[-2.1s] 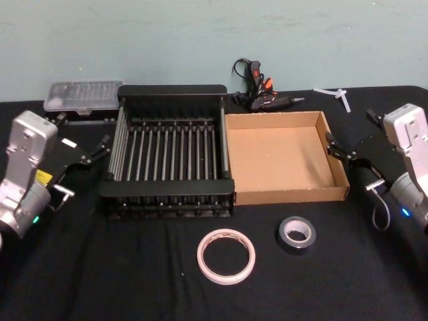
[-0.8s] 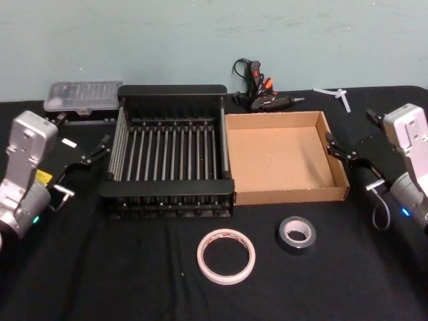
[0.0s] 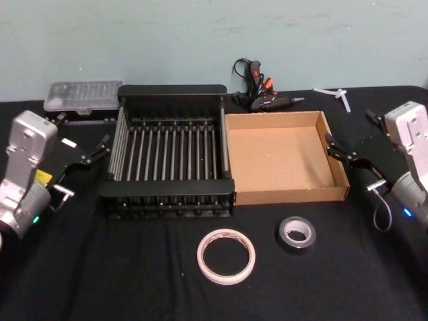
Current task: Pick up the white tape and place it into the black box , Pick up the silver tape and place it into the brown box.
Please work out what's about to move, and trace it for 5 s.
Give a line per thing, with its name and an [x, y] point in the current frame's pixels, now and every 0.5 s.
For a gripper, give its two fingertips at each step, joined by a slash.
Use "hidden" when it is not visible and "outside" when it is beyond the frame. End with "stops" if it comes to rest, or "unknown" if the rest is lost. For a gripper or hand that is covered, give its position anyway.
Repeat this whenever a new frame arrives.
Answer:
robot's right gripper: [329, 130]/[367, 110] [329, 141]/[367, 122] [322, 170]/[360, 150] [314, 205]/[351, 183] [308, 224]/[344, 202] [303, 224]/[339, 204] [297, 221]/[332, 202] [292, 224]/[328, 205] [294, 224]/[329, 206] [299, 220]/[322, 208] [309, 217]/[315, 213]

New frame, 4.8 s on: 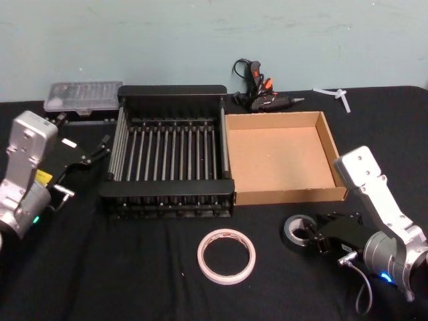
silver tape roll: [300, 233] [303, 226] [306, 202] [307, 171] [299, 136] [287, 126] [284, 138] [286, 146] stops
robot's right gripper: [306, 218]/[317, 212] [310, 216]/[315, 214] [313, 191]/[319, 188] [319, 153]/[324, 150] [311, 117]/[317, 114] [294, 109]/[299, 106] [291, 123]/[296, 120] [287, 124]/[299, 116] [279, 129]/[306, 111] [276, 131]/[310, 109] [281, 133]/[316, 112]

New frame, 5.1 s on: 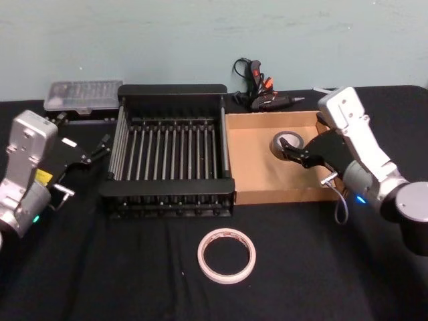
robot's right gripper: [282, 135]/[317, 113] [283, 163]/[316, 136] [268, 210]/[298, 178] [255, 238]/[285, 206] [242, 245]/[271, 214] [227, 250]/[256, 219] [223, 253]/[252, 223] [222, 252]/[251, 223] [221, 254]/[251, 225] stops

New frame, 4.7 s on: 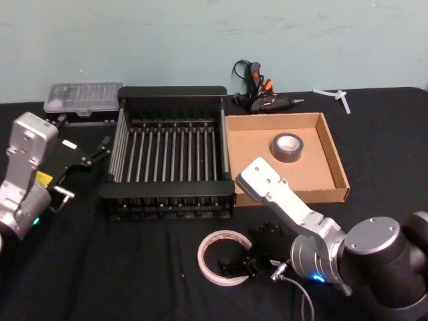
white tape roll: [226, 257] [224, 258] [222, 260] [220, 260] [219, 254] [219, 248] [216, 202] [210, 153] [202, 130] [192, 133] [183, 136]
robot's right gripper: [221, 256]/[250, 227] [221, 256]/[250, 227] [226, 250]/[244, 232] [234, 243]/[239, 239] [234, 240]/[238, 236] [230, 224]/[234, 221] [227, 183]/[230, 180] [226, 125]/[230, 121] [215, 98]/[219, 95] [205, 99]/[208, 96] [195, 110]/[198, 107]

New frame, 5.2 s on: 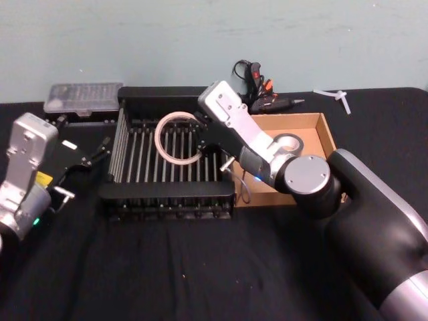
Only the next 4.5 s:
white tape roll: [180, 138] [186, 141] [189, 147] stops
robot's right gripper: [192, 113]/[195, 110] [191, 113]/[196, 108] [183, 119]/[202, 101] [178, 125]/[207, 96] [200, 104]/[232, 77] [269, 90]/[306, 68] [301, 111]/[339, 92] [303, 118]/[340, 99] stops

